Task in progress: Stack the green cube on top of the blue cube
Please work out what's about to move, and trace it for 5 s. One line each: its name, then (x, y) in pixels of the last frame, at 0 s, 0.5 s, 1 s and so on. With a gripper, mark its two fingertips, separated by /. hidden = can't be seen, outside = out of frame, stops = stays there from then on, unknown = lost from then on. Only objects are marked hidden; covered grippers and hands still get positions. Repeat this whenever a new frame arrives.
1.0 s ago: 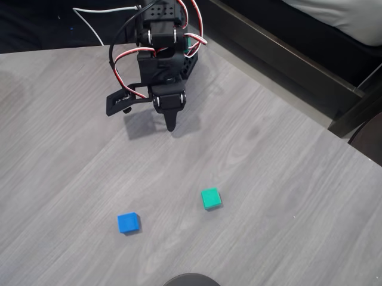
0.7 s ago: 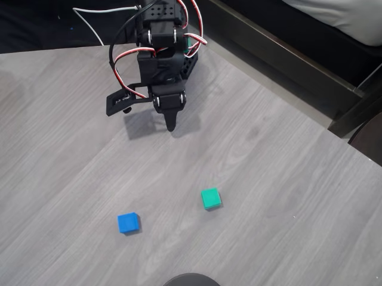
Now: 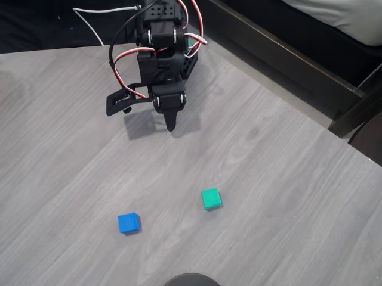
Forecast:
black robot gripper: (171, 130)/(171, 127) (171, 130)/(171, 127) (171, 130)/(171, 127) (171, 130)/(171, 127) (172, 130)/(172, 127) (177, 136)/(177, 131) (193, 166)/(189, 150) (208, 195)/(201, 169) (224, 219)/(214, 185) (203, 213)/(197, 188) (174, 210)/(172, 192)

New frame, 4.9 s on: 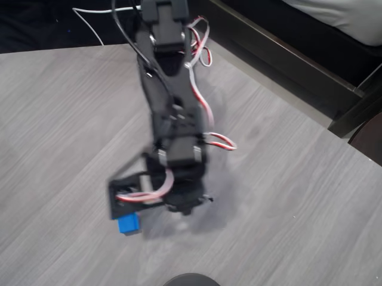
green cube: hidden (115, 209) hidden hidden hidden hidden (129, 220) stops
black robot gripper: (186, 208)/(183, 190) (125, 216)/(129, 198) (112, 228)/(116, 211) (122, 231)/(125, 214) (126, 229)/(129, 212) (129, 234)/(131, 212) (130, 235)/(131, 209) (130, 224)/(132, 197) (169, 161)/(166, 144) (171, 125)/(169, 117) (164, 120)/(164, 117)

